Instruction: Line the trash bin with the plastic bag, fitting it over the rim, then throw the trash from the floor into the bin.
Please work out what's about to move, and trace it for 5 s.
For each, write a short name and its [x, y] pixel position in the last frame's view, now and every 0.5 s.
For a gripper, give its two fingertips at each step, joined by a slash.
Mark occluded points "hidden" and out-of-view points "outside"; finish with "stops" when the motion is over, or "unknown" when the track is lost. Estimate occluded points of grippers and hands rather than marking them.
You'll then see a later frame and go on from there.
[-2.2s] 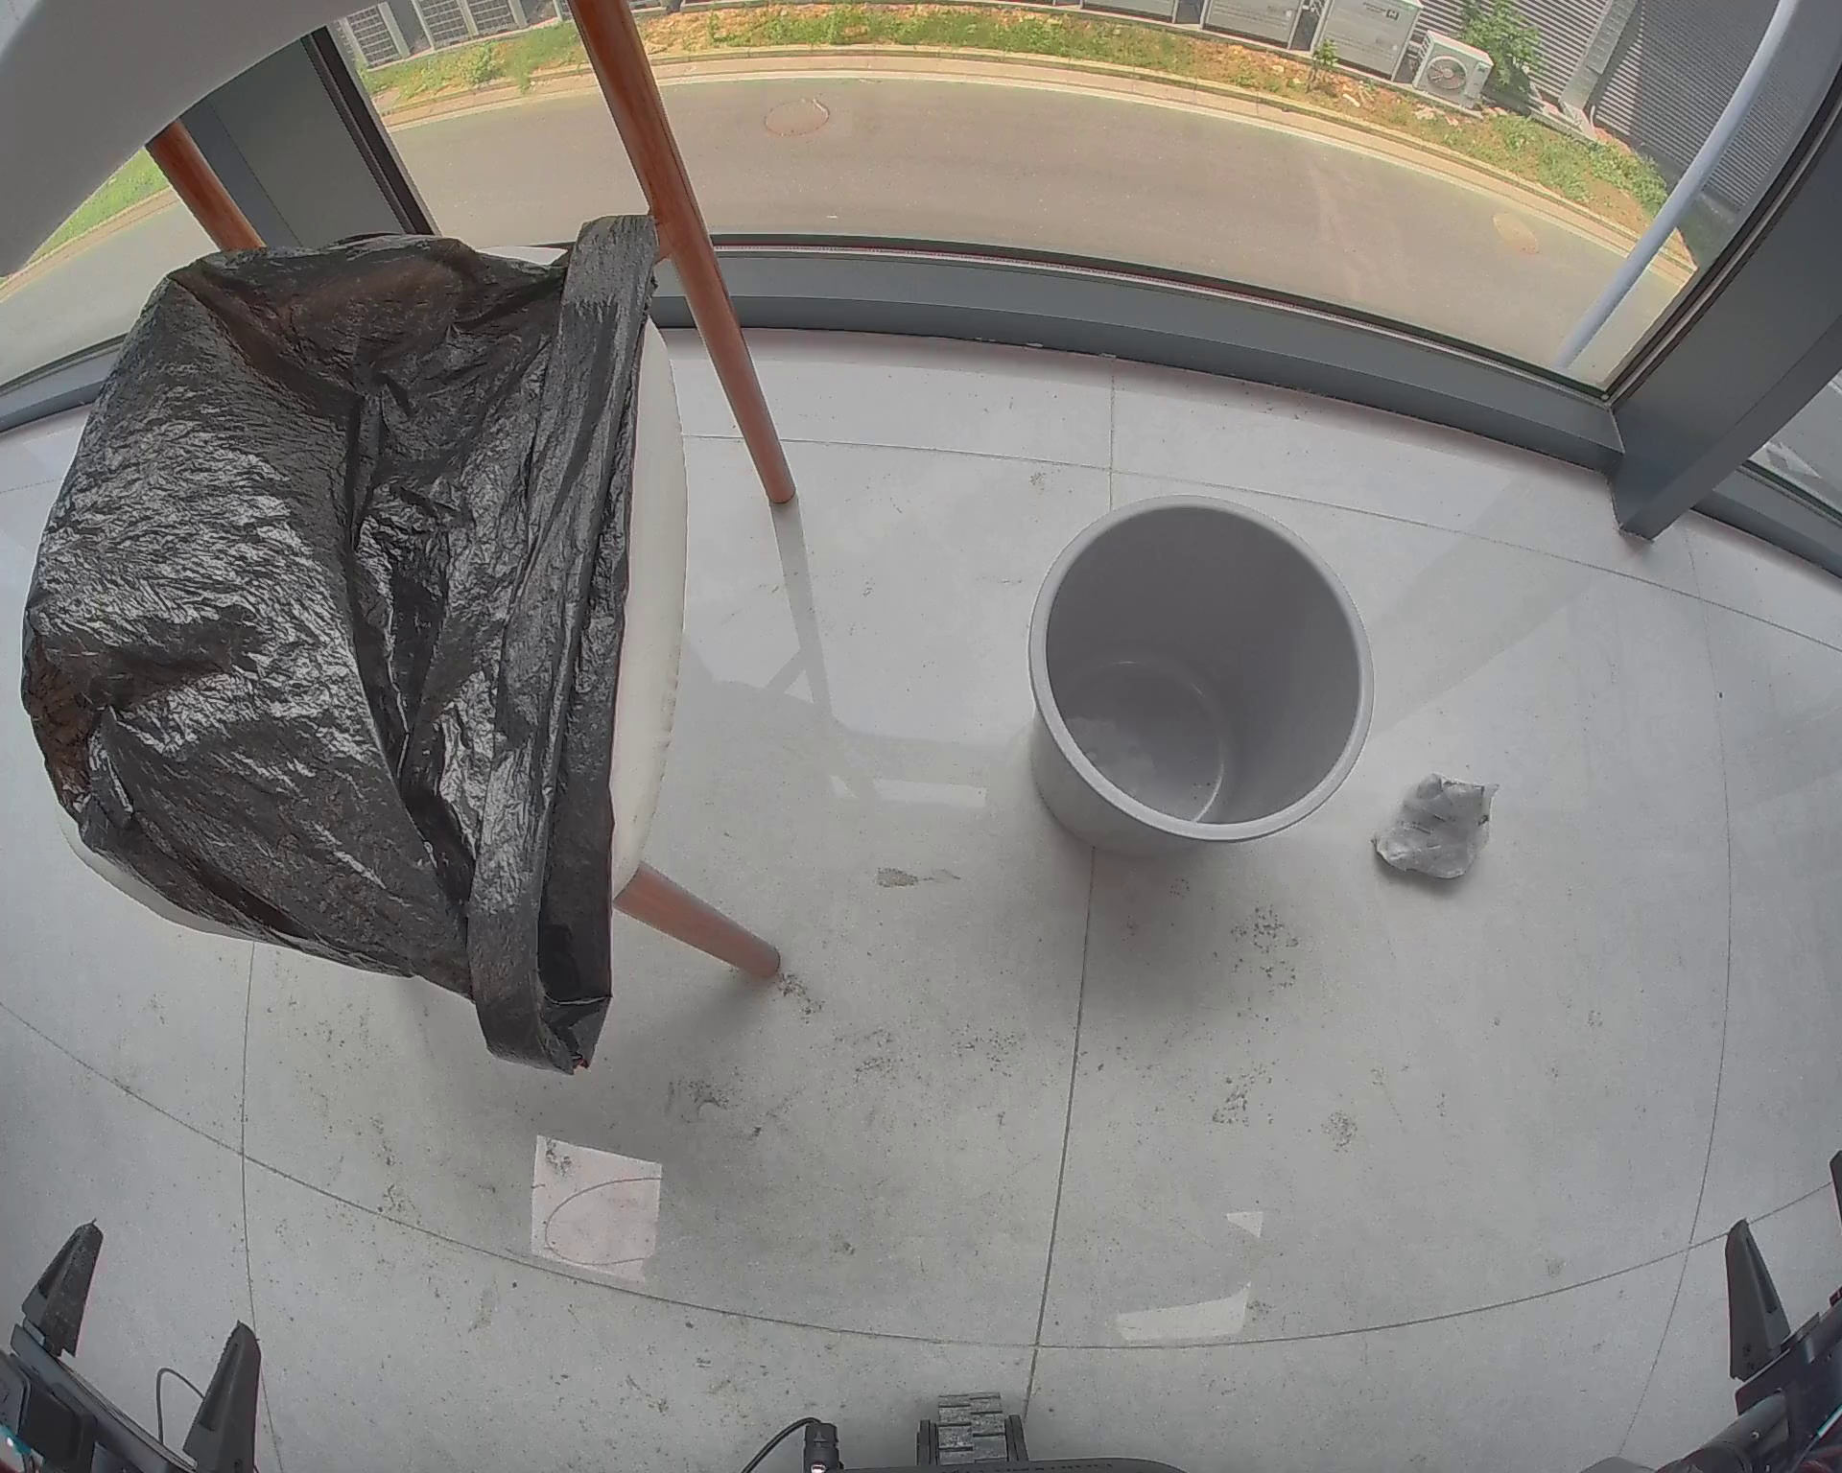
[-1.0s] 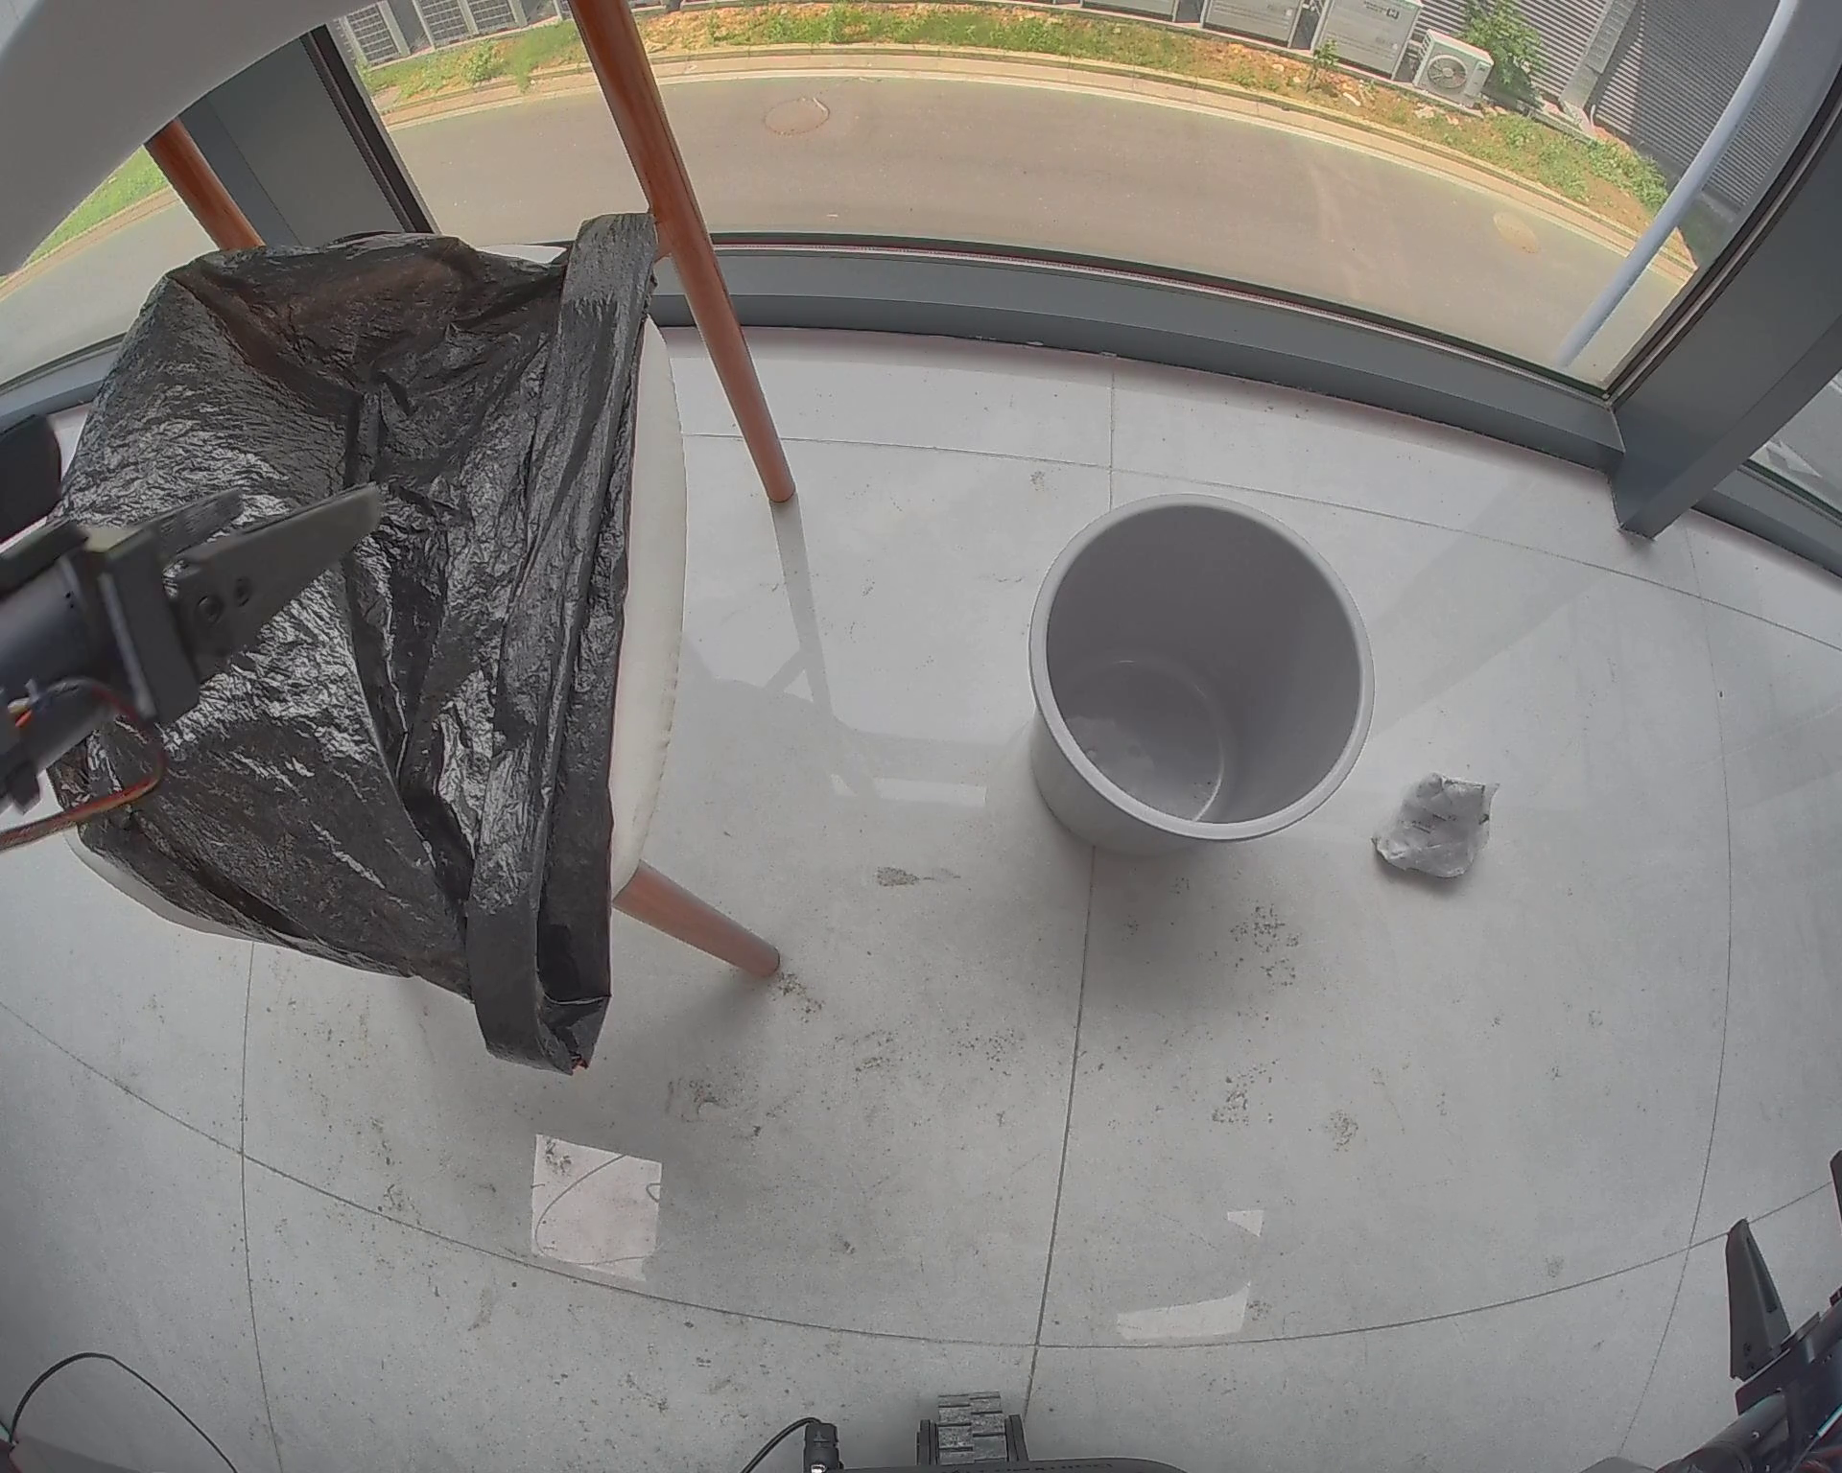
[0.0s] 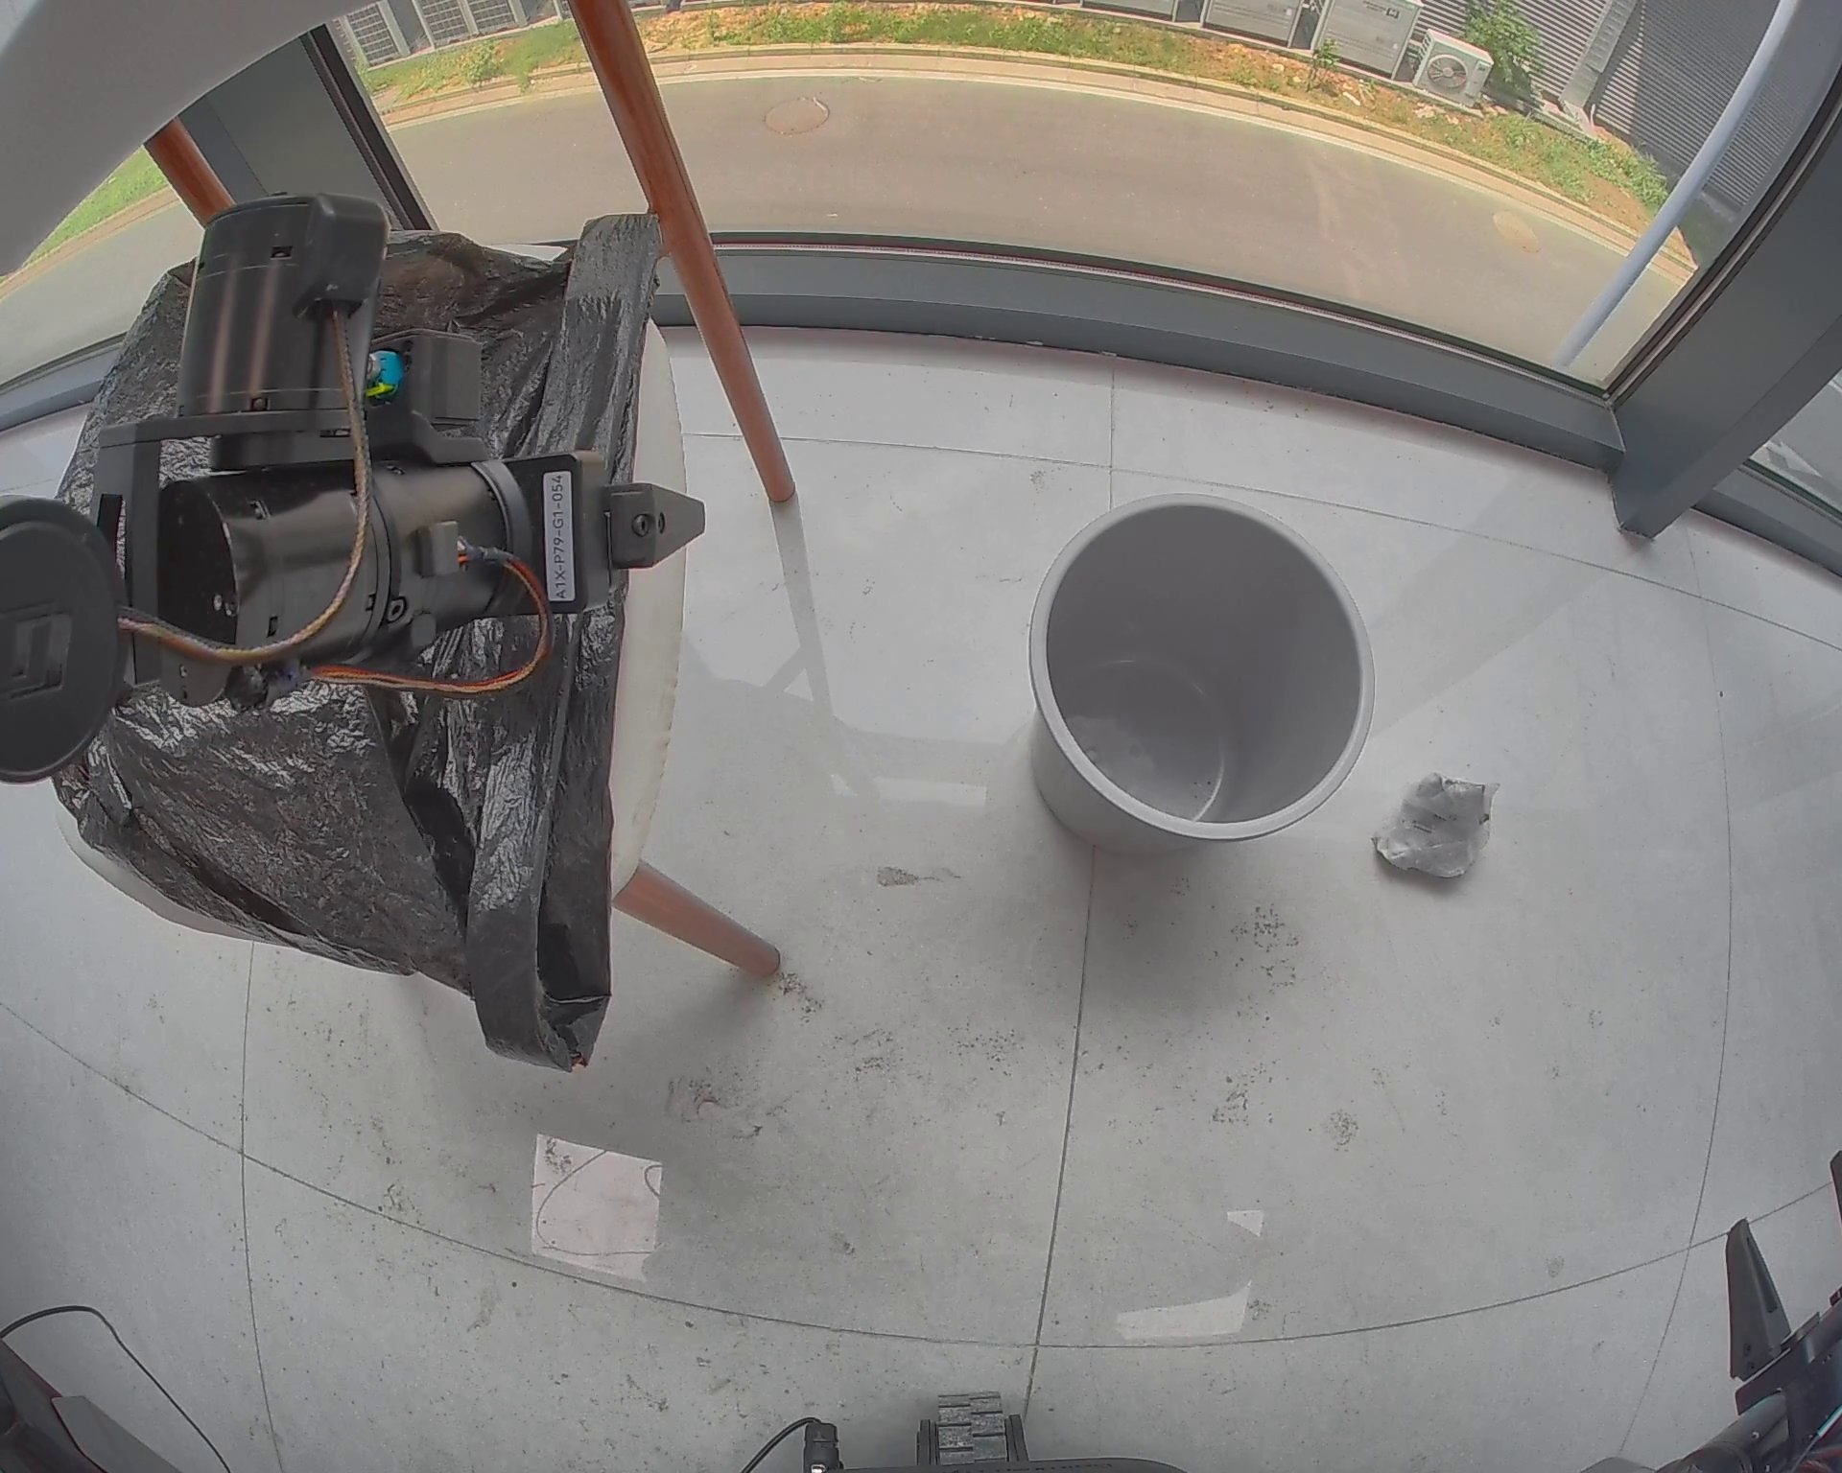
black plastic bag: [351, 619] [343, 614] [326, 615] [292, 636] [250, 670] [299, 691] [466, 650] [577, 590] [651, 590] [725, 590] [741, 717]
gray trash bin: [1200, 676] [1200, 676] [1200, 676] [1196, 675] [1188, 674] [1140, 674] [1015, 676] [896, 690] [826, 726] [757, 762] [757, 810]
robot's left gripper: [504, 537]/[691, 522] [536, 552]/[582, 549] [525, 545]/[540, 543] [362, 543]/[369, 537] [309, 589]/[308, 578] [339, 293]/[334, 278] [489, 194]/[482, 176] [638, 224]/[632, 210] [698, 242]/[693, 232] [684, 293]/[677, 283] [701, 558]/[695, 549]

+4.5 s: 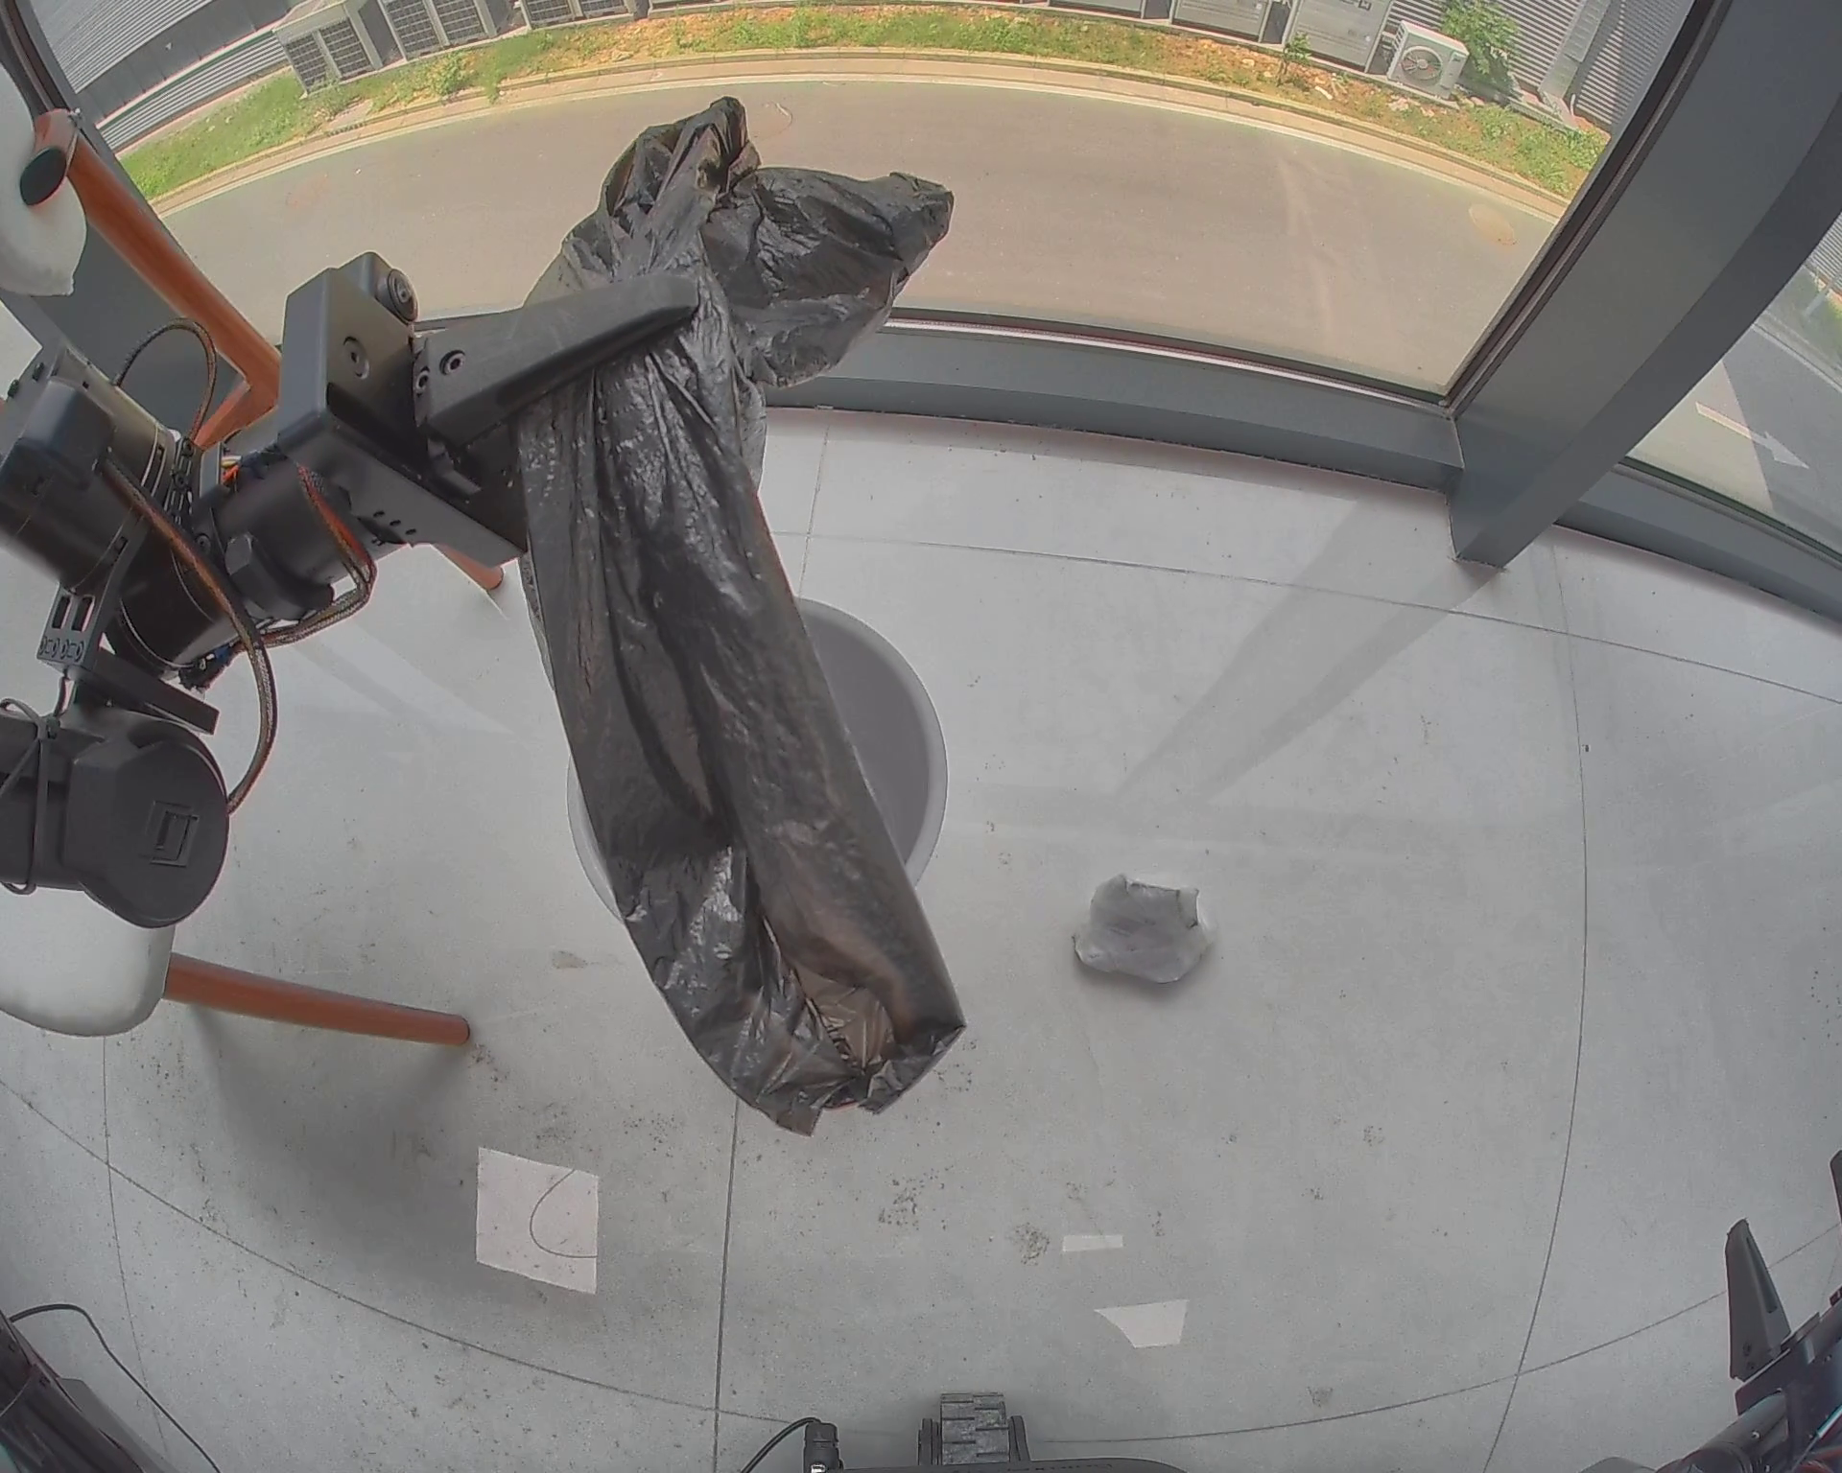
black plastic bag: [722, 598] [743, 725] [763, 852] [773, 862] [788, 866] [829, 889] [760, 847] [771, 840] [794, 844] [818, 855] [818, 835]
gray trash bin: [757, 771] [757, 813] [757, 855] stops
robot's left gripper: [686, 304]/[679, 293] [701, 584]/[695, 576] [745, 757]/[741, 751] [788, 779]/[785, 774] [813, 874]/[811, 870] [884, 960]/[883, 957] [769, 804]/[768, 799] [837, 795]/[835, 788] [820, 692]/[816, 680] [879, 731]/[875, 718] [817, 629]/[811, 617]

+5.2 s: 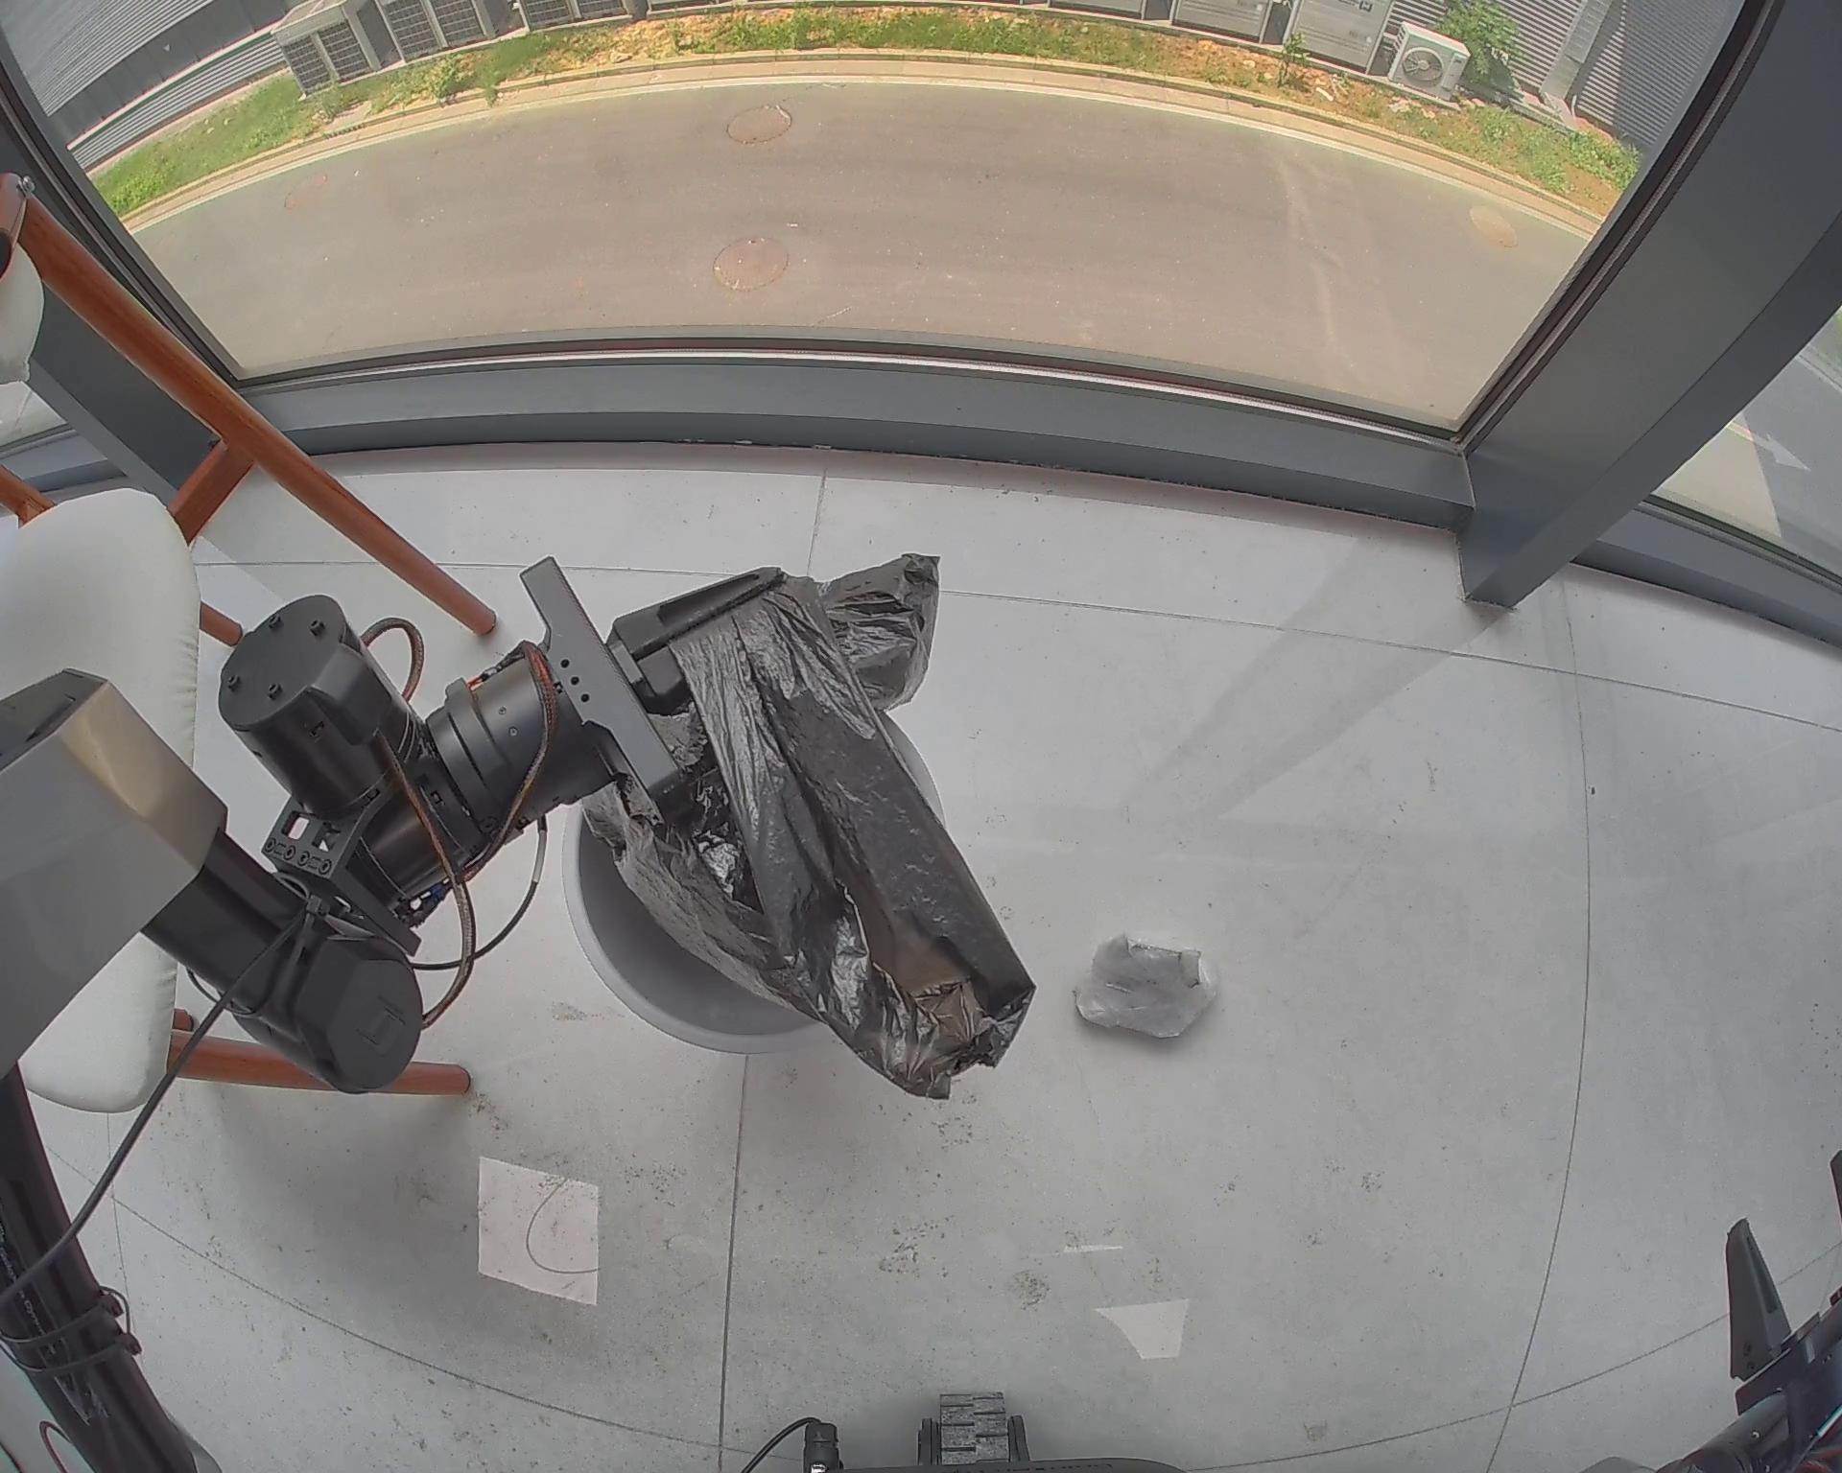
black plastic bag: [806, 814] [815, 820] [797, 824] [780, 829] [757, 823] [711, 840] [770, 821] [810, 809] [771, 826] [766, 840] [783, 906]
robot's left gripper: [781, 590]/[774, 580] [822, 640]/[816, 630] [874, 715]/[871, 705] [837, 811]/[839, 811] [807, 842]/[812, 849] [739, 916]/[746, 918] [747, 878]/[753, 885] [860, 917]/[866, 927] [794, 957]/[800, 967] [727, 1046]/[732, 1057] [639, 1161]/[642, 1174]
robot's right gripper: [1739, 1224]/[1835, 1163] [1739, 1225]/[1835, 1163] [1739, 1225]/[1835, 1163] [1739, 1224]/[1835, 1163] [1739, 1225]/[1835, 1163] [1739, 1224]/[1835, 1163] [1741, 1222]/[1837, 1164] [1822, 1136]/outside [1783, 973]/[1781, 961] [1291, 558]/[1404, 676] [926, 589]/[1081, 669]

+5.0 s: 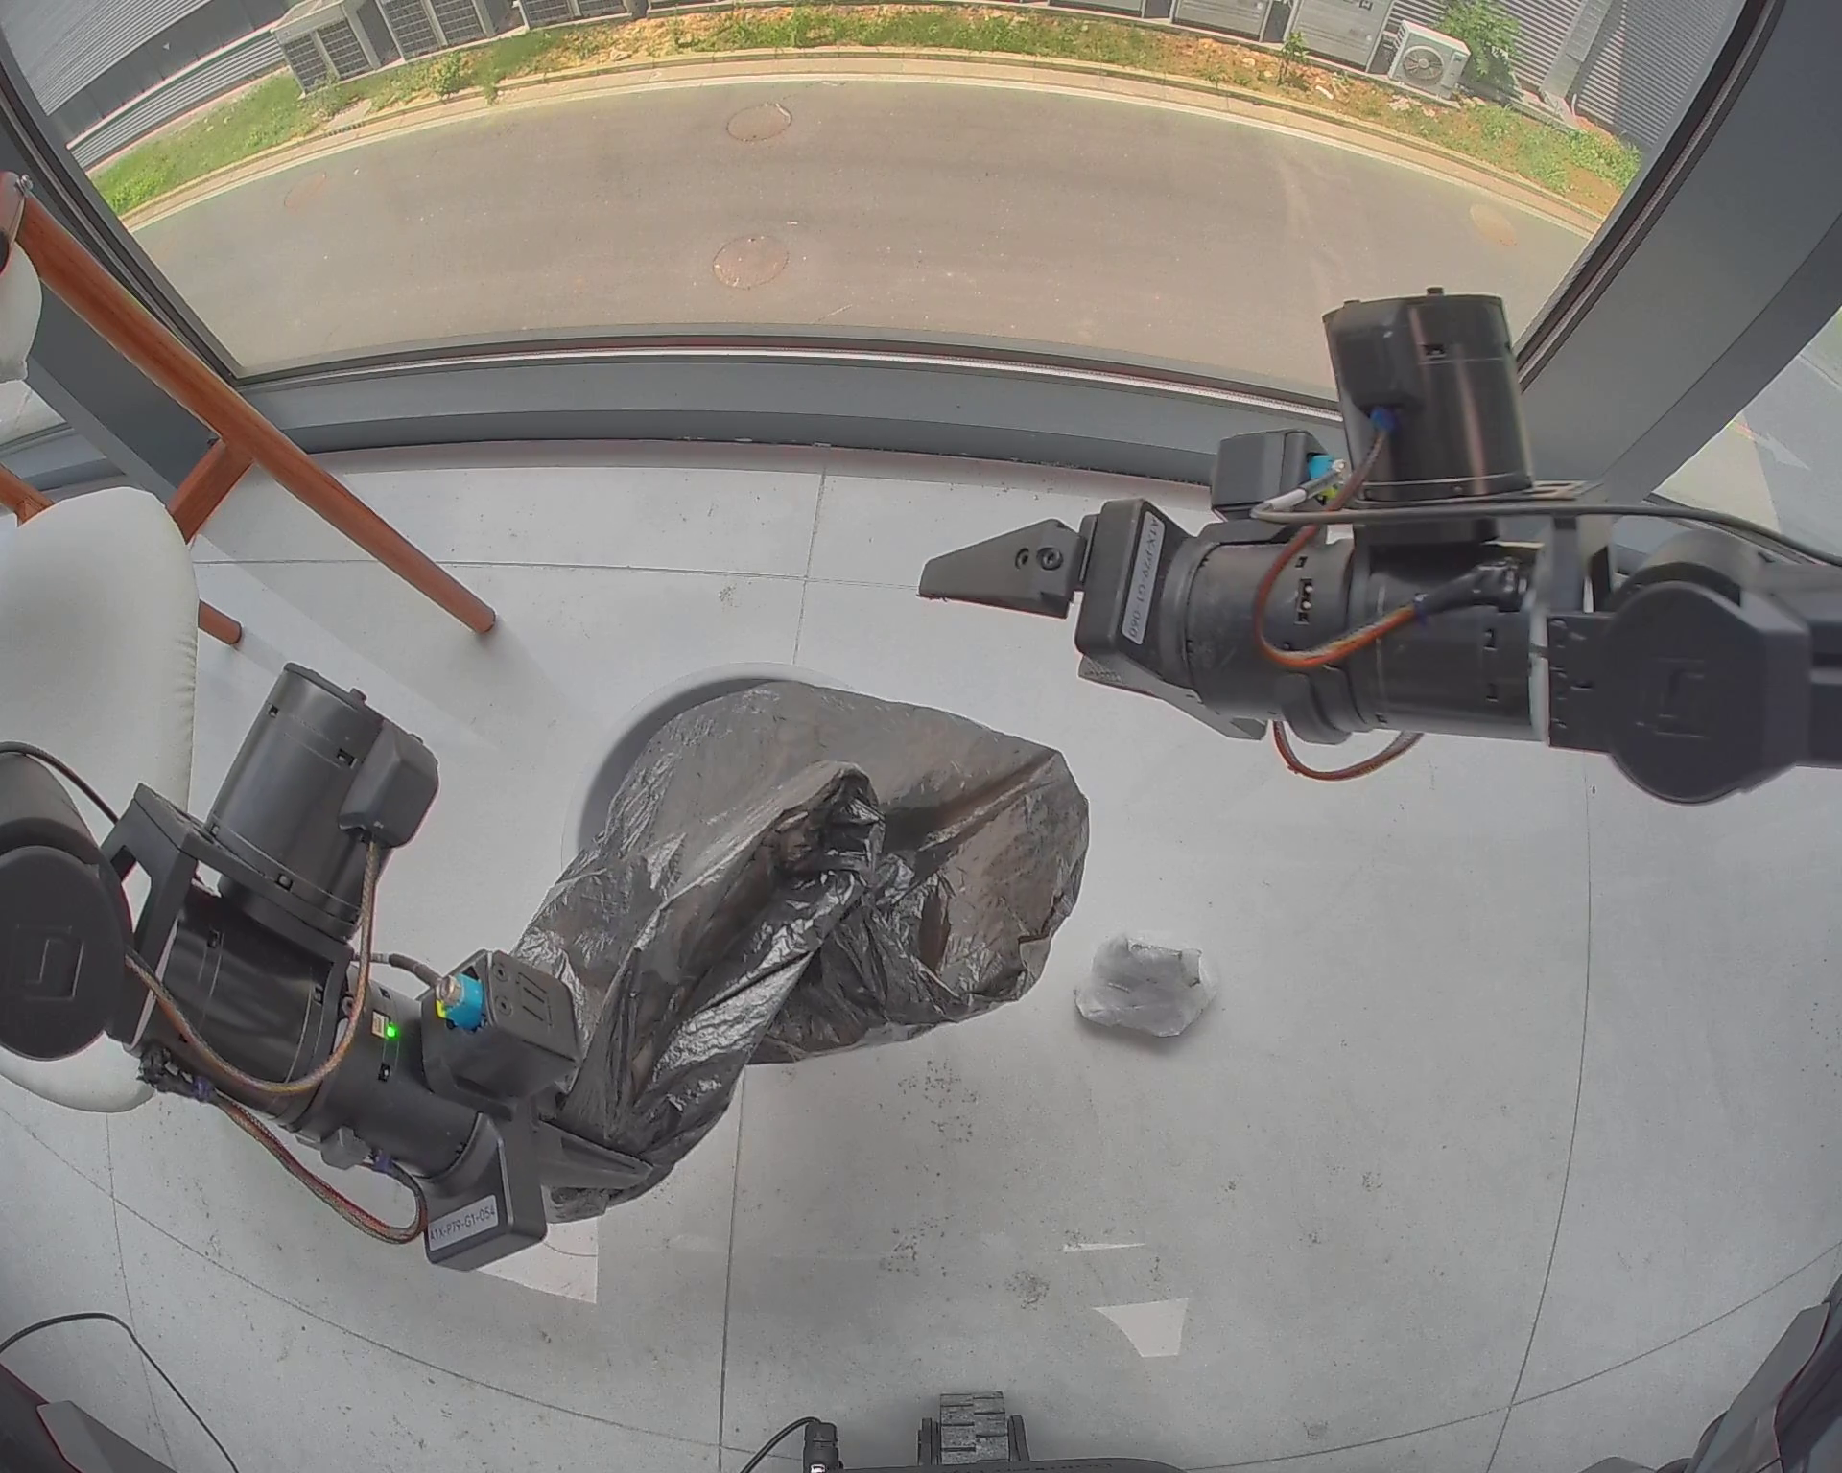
black plastic bag: [783, 906] [749, 841] [720, 836] [677, 850] [633, 880] [691, 1059] [727, 1088] [695, 1003] [667, 960] stops
gray trash bin: [757, 860] [757, 860] [757, 860] [757, 860] [751, 860] [797, 990] [780, 1014] [724, 947] [681, 911] stops
robot's left gripper: [639, 1161]/[642, 1174] [599, 1064]/[602, 1075] [581, 1078]/[585, 1090] [555, 1087]/[558, 1099] [553, 1037]/[557, 1048] [542, 1016]/[546, 1027] [543, 1019]/[547, 1031] [536, 1017]/[540, 1028] [536, 1005]/[541, 1016] [548, 983]/[552, 993] [498, 973]/[503, 982]
robot's right gripper: [926, 589]/[1081, 669] [1101, 664]/[1107, 667] [991, 692]/[998, 694] [761, 863]/[769, 865] [692, 937]/[700, 938] [805, 1137]/[812, 1138] [814, 1123]/[820, 1124] [757, 1042]/[764, 1044] [687, 949]/[692, 951] [687, 870]/[693, 872] [745, 722]/[750, 726]

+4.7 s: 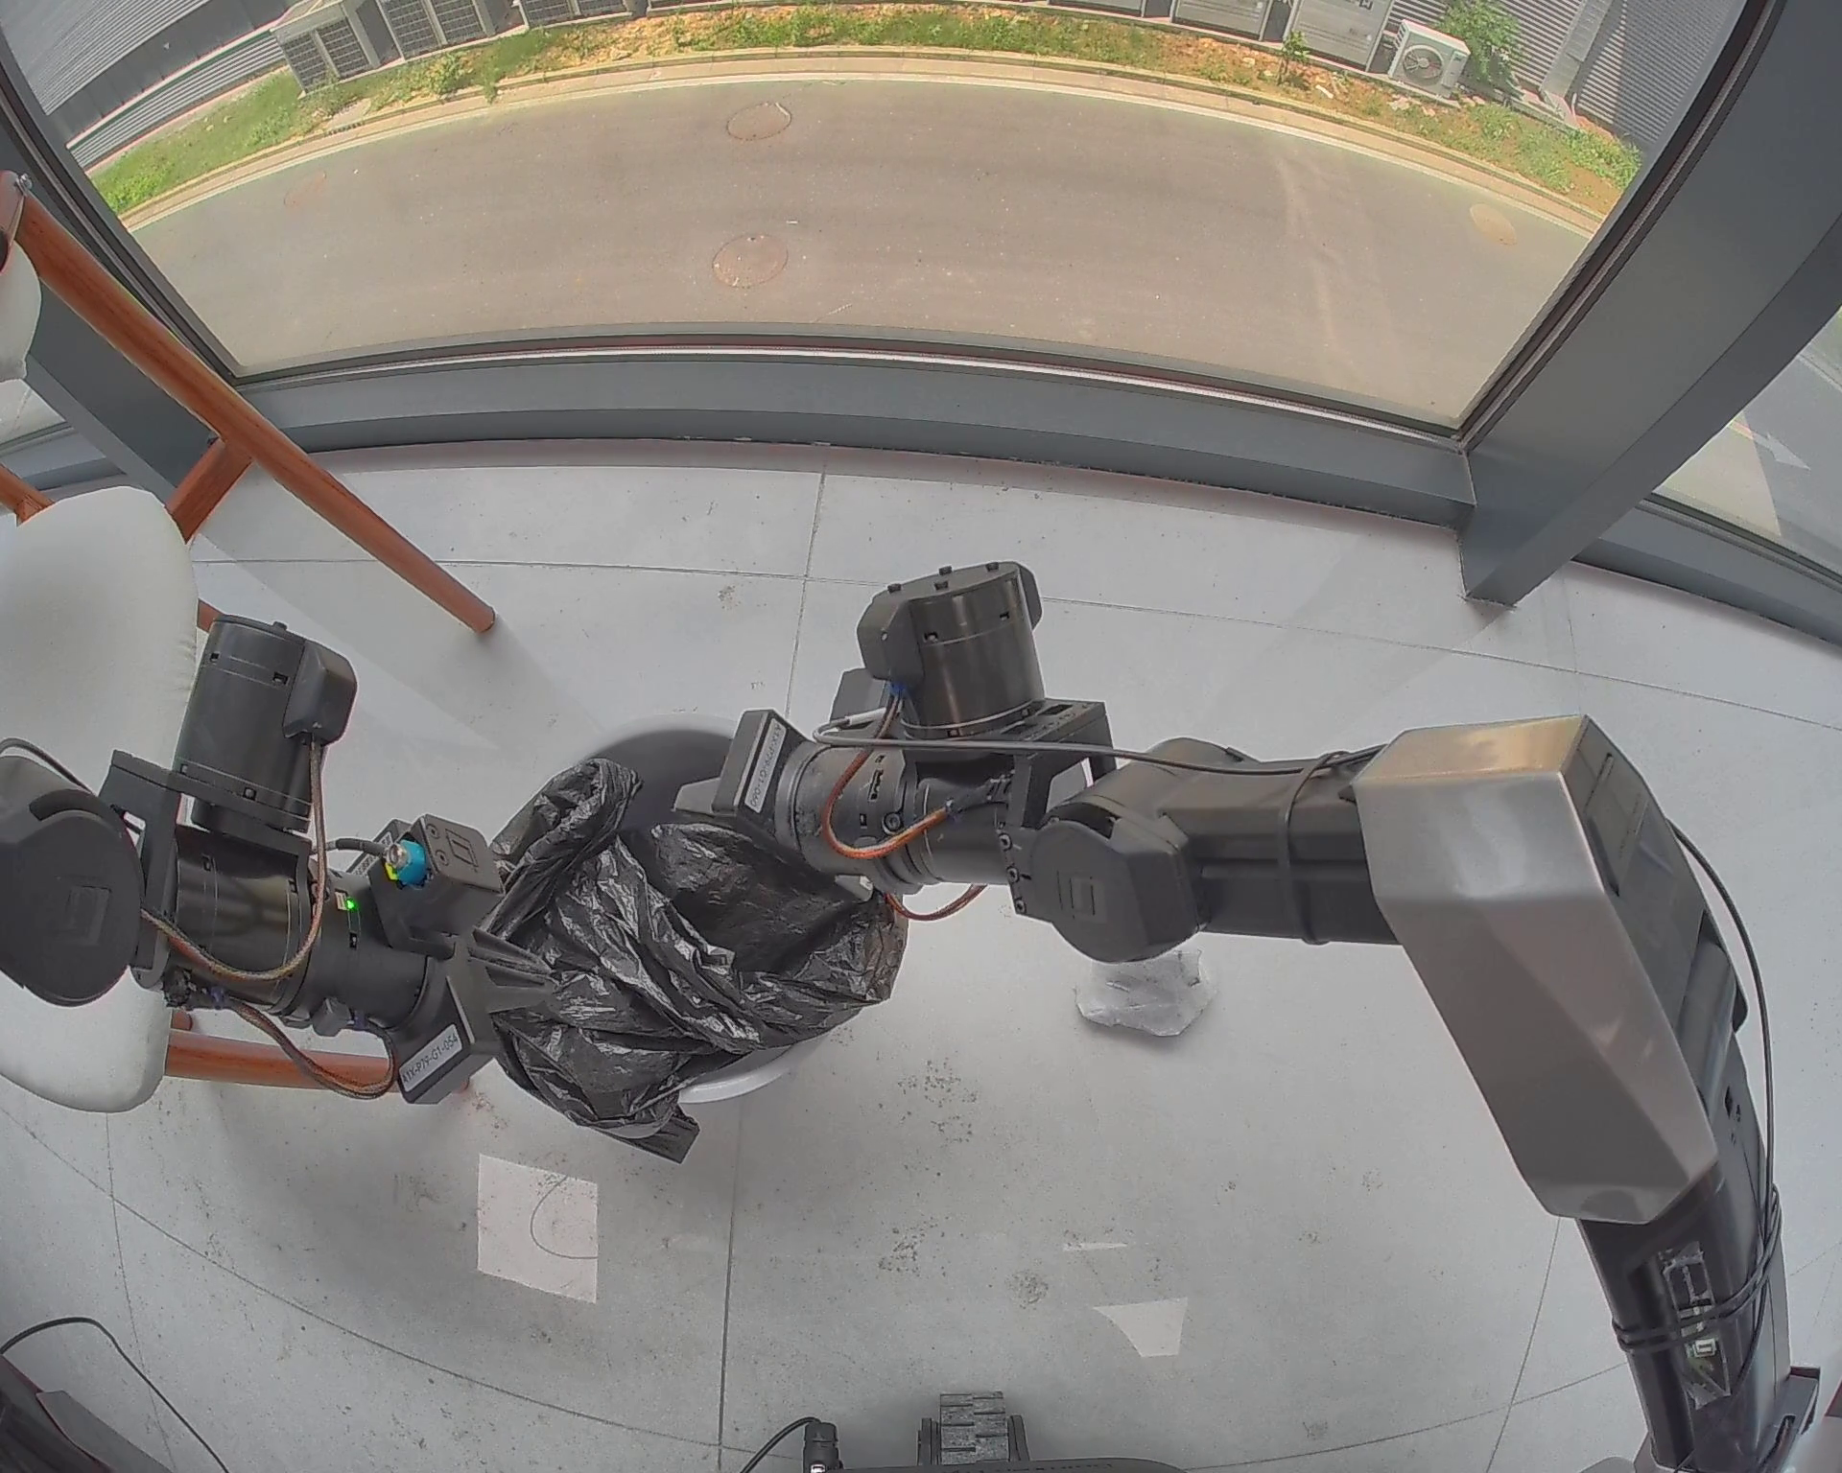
black plastic bag: [673, 949] [673, 949] [673, 949] [673, 949] [673, 949] [673, 949] [673, 949] [673, 949] [683, 950] [669, 940] [648, 915]
robot's left gripper: [543, 978]/[548, 988] [438, 1017]/[442, 1025] [379, 1082]/[383, 1089] [368, 1122]/[373, 1124] [361, 1014]/[461, 1045] [409, 929]/[515, 955] [445, 958]/[549, 986] [446, 938]/[553, 964] [500, 952]/[505, 953] [492, 951]/[497, 952] [447, 840]/[453, 841]
robot's right gripper: [680, 810]/[685, 813] [846, 706]/[852, 711] [1230, 851]/[1236, 856] [1555, 854]/[1560, 859] [1631, 892]/[1635, 896] [1660, 933]/[1664, 937] [1666, 947]/[1669, 951] [1667, 948]/[1670, 952] [1674, 920]/[1677, 924] [1617, 766]/[1619, 773] [1255, 696]/[1262, 703]

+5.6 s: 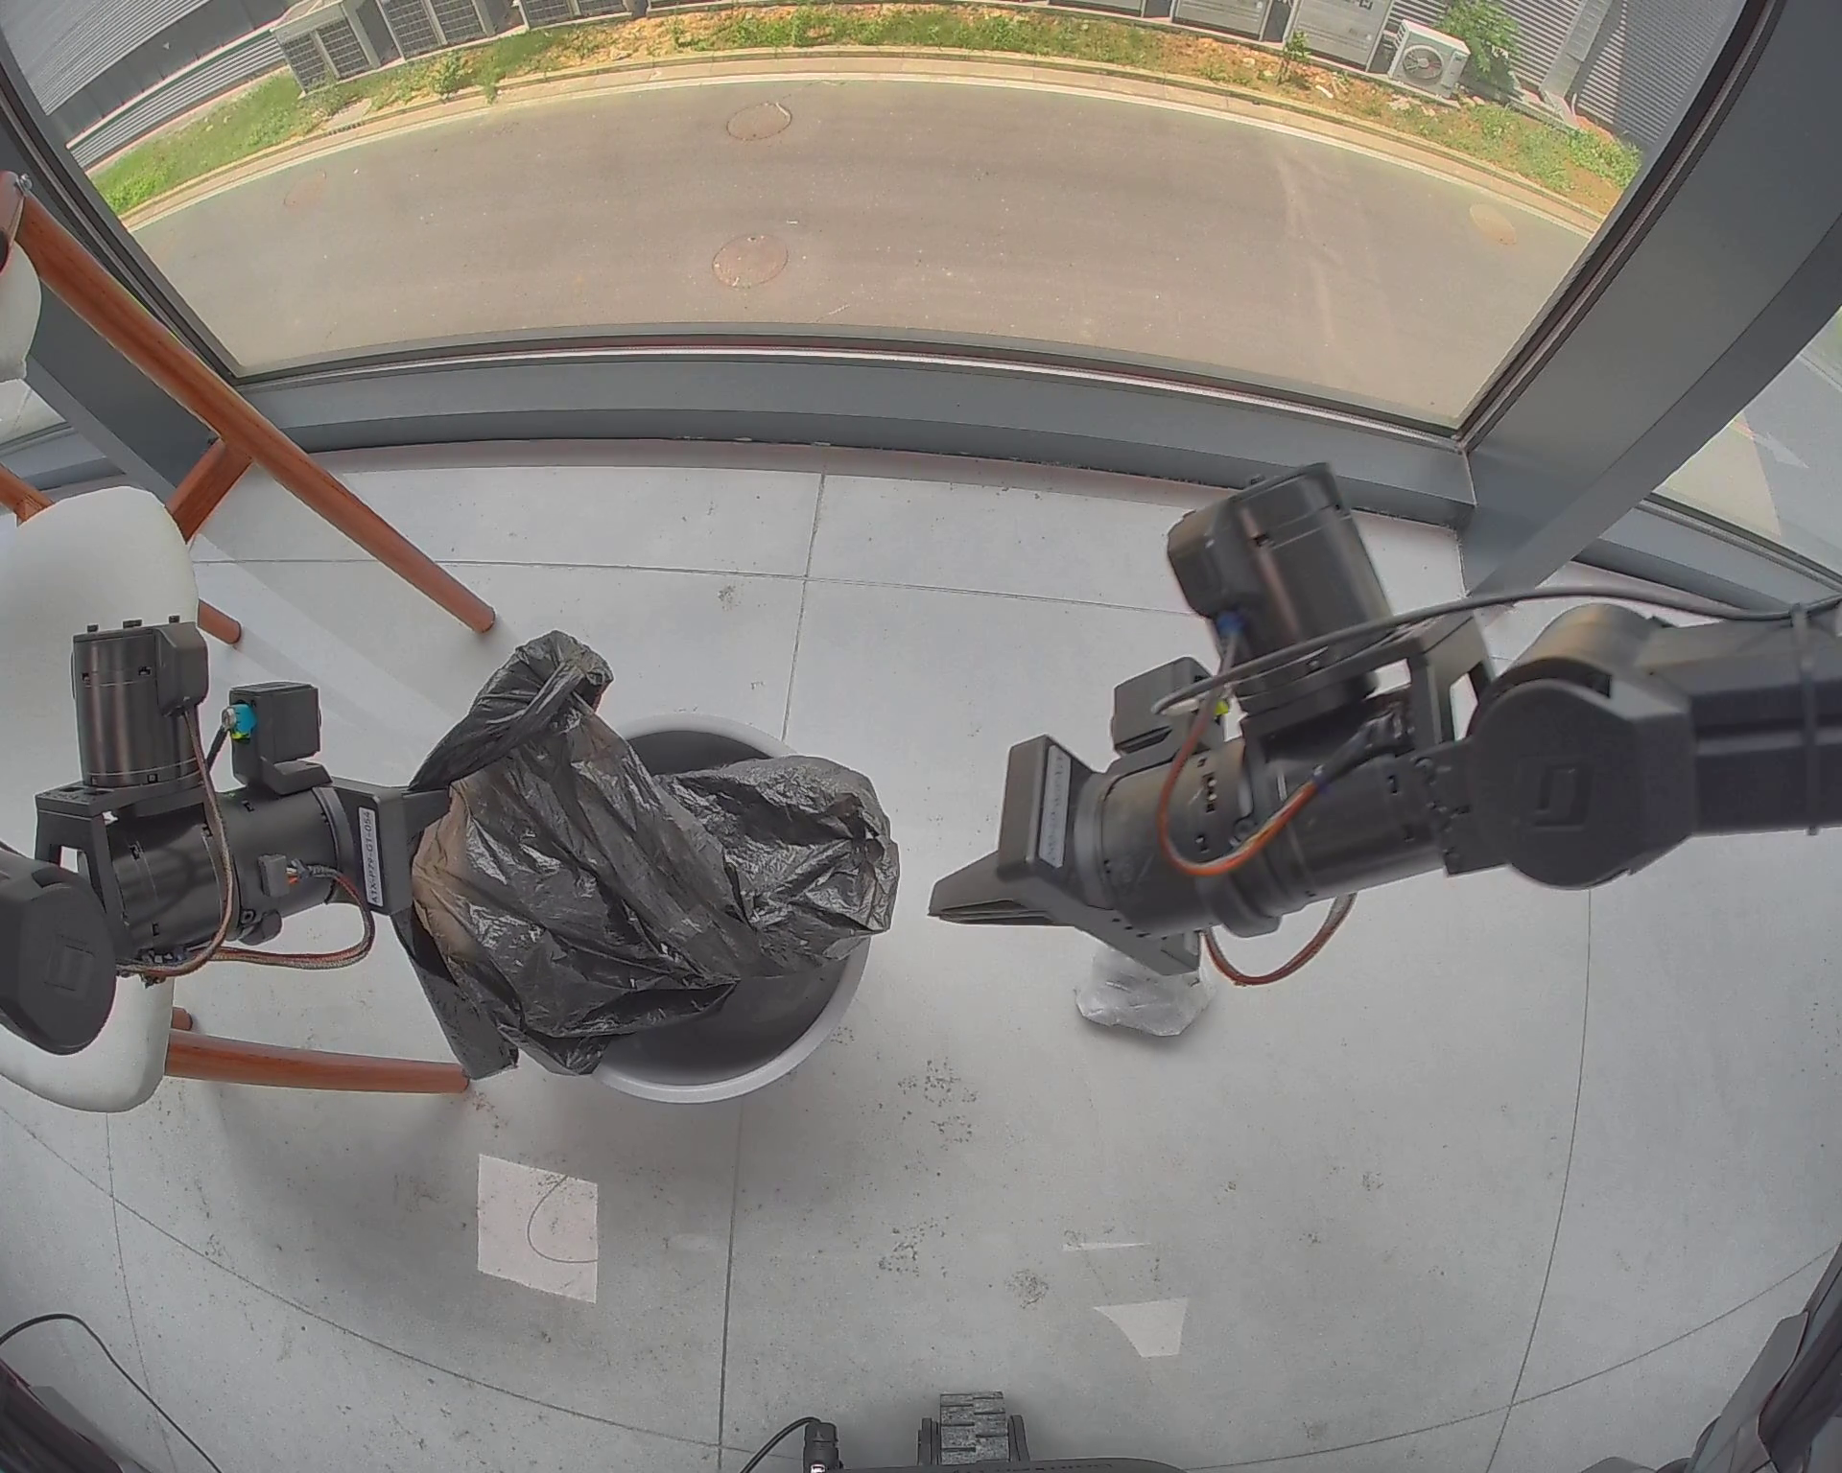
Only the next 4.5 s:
black plastic bag: [633, 872] [633, 872] [630, 872] [617, 873] [620, 882] [621, 897] [590, 877] [589, 856] [637, 844] [749, 820]
gray trash bin: [679, 906] [679, 906] [679, 906] [687, 907] [726, 910] [762, 905] [743, 854] [735, 866] [752, 866] [866, 866]
robot's left gripper: [441, 799]/[447, 800] [439, 805]/[445, 806] [444, 804]/[450, 805] [433, 796]/[439, 797] [420, 807]/[426, 809] [420, 810]/[426, 812] [420, 812]/[426, 813] [419, 811]/[425, 812] [426, 776]/[432, 778] [472, 733]/[479, 735]
robot's right gripper: [936, 912]/[943, 915] [892, 848]/[899, 851] [829, 816]/[836, 818] [730, 893]/[737, 896] [885, 944]/[892, 947] [844, 1024]/[850, 1027] [652, 1093]/[659, 1095] [617, 952]/[623, 957] [891, 921]/[898, 926] [1143, 977]/[1150, 981]

